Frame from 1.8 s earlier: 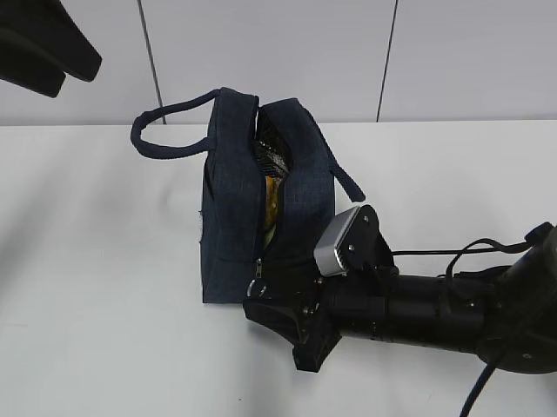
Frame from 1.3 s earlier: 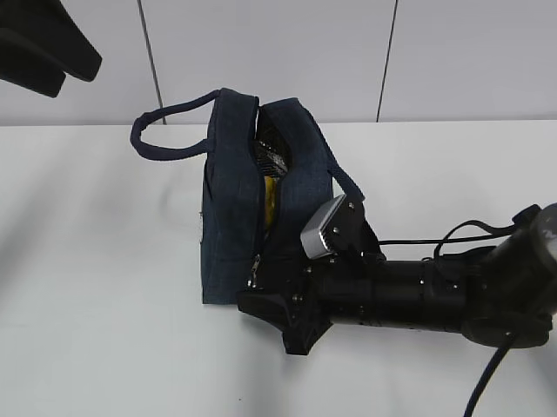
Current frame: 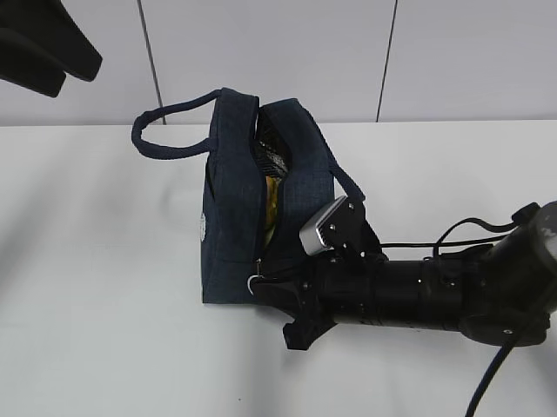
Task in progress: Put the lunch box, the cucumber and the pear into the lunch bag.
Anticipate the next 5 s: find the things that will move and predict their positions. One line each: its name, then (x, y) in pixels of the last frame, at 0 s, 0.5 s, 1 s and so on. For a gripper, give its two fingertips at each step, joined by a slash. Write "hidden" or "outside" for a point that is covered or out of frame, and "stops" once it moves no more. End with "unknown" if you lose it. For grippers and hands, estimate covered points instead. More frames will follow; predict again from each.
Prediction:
dark blue lunch bag: (265, 196) (265, 196) (265, 196) (265, 196) (265, 196) (265, 196) (265, 196) (262, 196) (255, 190) (250, 186) (249, 184)
robot's left gripper: (63, 82)/(92, 68) (63, 82)/(93, 67) (63, 82)/(93, 67) (62, 82)/(91, 69) (62, 82)/(91, 69) (62, 82)/(91, 69) (62, 82)/(91, 69) (65, 80)/(93, 68) (75, 74)/(101, 62) (100, 80)/(123, 69) (132, 100)/(153, 90)
robot's right gripper: (253, 305)/(253, 305) (254, 303)/(254, 303) (253, 306)/(253, 306) (256, 302)/(256, 302) (260, 288)/(260, 288) (263, 284)/(263, 284) (253, 270)/(253, 270) (253, 216)/(253, 216) (234, 162)/(234, 162) (230, 124)/(230, 124) (232, 102)/(232, 102)

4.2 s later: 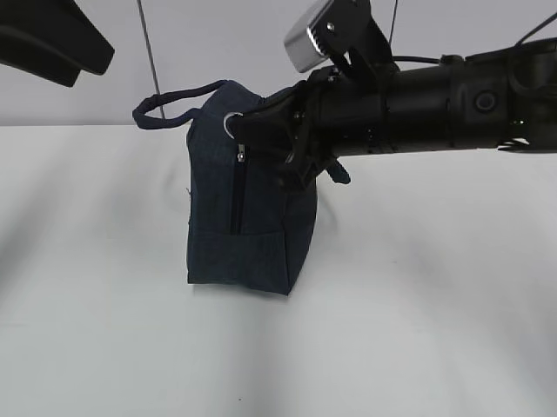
dark blue lunch bag: (251, 185) (250, 187) (248, 183) (247, 181) (249, 178) (250, 174) (246, 172) (244, 170) (240, 178) (242, 183) (240, 186)
robot's left gripper: (80, 70)/(105, 59) (115, 88)/(137, 77) (140, 107)/(160, 98) (152, 127)/(172, 119) (162, 148)/(181, 142) (173, 148)/(190, 142) (181, 142)/(198, 138) (194, 151)/(201, 150) (197, 165)/(197, 165) (210, 181)/(210, 181) (207, 183)/(208, 183)
robot's right gripper: (230, 135)/(230, 135) (230, 112)/(230, 112) (230, 94)/(230, 94) (227, 88)/(227, 88) (250, 79)/(250, 79) (234, 69)/(234, 69) (229, 76)/(229, 76) (228, 77)/(228, 77) (224, 79)/(224, 79) (230, 88)/(230, 88) (221, 62)/(221, 62)

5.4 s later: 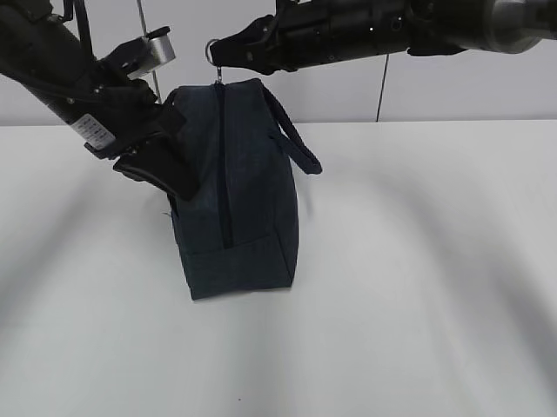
dark blue lunch bag: (233, 186) (226, 184) (220, 184) (220, 188) (219, 189) (216, 190) (212, 194) (212, 194) (212, 194) (211, 192) (211, 190)
robot's left gripper: (194, 194)/(195, 194) (176, 196)/(177, 196) (163, 190)/(163, 190) (163, 190)/(163, 190) (162, 191)/(162, 191) (159, 143)/(172, 143) (167, 45)/(193, 42) (197, 80)/(221, 76) (210, 91)/(216, 89) (212, 86)/(213, 86) (213, 85)/(214, 85)
robot's right gripper: (210, 59)/(210, 59) (213, 53)/(213, 53) (226, 51)/(226, 51) (245, 77)/(245, 77) (251, 96)/(251, 96) (243, 93)/(243, 93) (241, 95)/(241, 95) (241, 98)/(241, 98) (242, 99)/(242, 99) (250, 107)/(250, 107) (251, 107)/(251, 107)

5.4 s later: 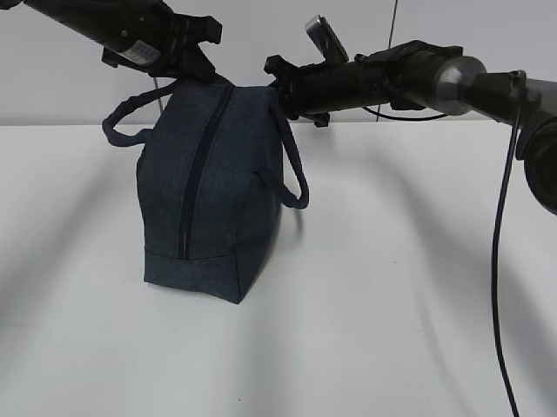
robot's left gripper: (211, 75)/(213, 75) (211, 77)/(213, 76) (180, 74)/(209, 66) (117, 81)/(152, 75) (40, 35)/(77, 26) outside outside stops
robot's right gripper: (250, 108)/(250, 108) (243, 90)/(256, 98) (226, 64)/(245, 76) (229, 16)/(251, 29) outside/(303, 7) (283, 60)/(325, 70) (311, 118)/(353, 122) (343, 132)/(386, 131) (334, 146)/(376, 138) (329, 166)/(369, 145) (322, 206)/(357, 179)

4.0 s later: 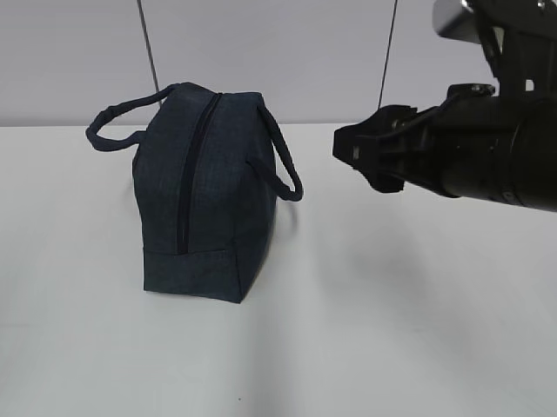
robot's right gripper: (334, 146)/(376, 138) (329, 166)/(369, 145) (322, 206)/(357, 179) (325, 186)/(361, 159) (510, 152)/(551, 129) outside outside stops

